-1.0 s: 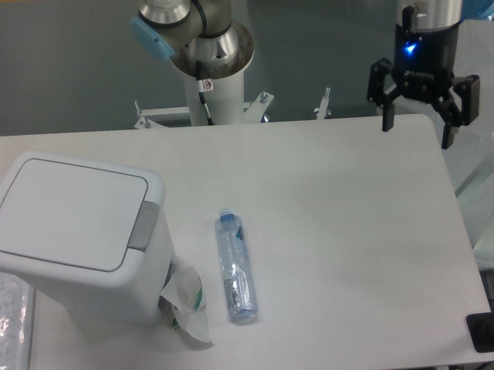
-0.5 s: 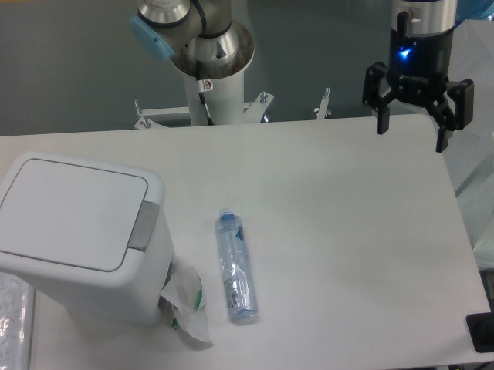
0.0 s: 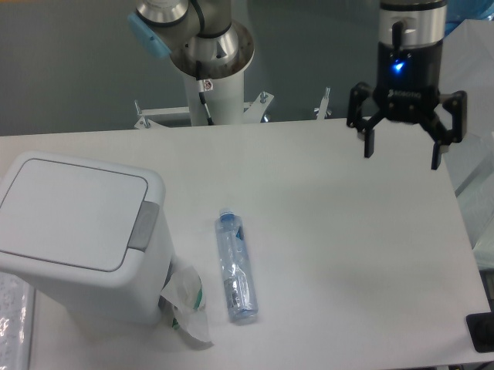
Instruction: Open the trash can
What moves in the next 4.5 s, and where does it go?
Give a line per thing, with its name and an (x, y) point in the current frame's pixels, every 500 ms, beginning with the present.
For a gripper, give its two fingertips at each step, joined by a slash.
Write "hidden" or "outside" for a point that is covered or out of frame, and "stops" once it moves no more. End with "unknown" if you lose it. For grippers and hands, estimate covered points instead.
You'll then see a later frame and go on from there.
white trash can lid: (71, 214) (71, 214) (71, 214) (71, 214) (71, 214) (71, 214) (71, 214) (71, 214) (71, 214) (28, 185)
gripper: (434, 165)/(372, 155) (422, 185)/(356, 181) (378, 215)/(311, 215) (321, 238)/(256, 240) (251, 247)/(190, 251) (223, 235)/(162, 236) (214, 233)/(154, 232) (210, 235)/(150, 234) stops

